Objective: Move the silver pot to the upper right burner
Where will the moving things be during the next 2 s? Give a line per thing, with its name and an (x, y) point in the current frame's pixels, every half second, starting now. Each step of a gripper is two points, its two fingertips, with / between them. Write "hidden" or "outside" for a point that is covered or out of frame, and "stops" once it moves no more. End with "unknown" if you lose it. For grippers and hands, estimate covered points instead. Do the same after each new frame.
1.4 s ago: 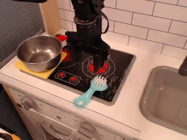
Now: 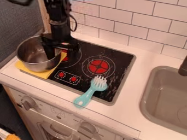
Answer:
silver pot: (39, 53) (41, 55) (51, 52) (84, 44) (113, 43)
black robot gripper: (51, 59)/(72, 61) (57, 62)/(64, 64) (68, 57)/(71, 59) (100, 48)/(104, 50) (127, 47)/(130, 51)

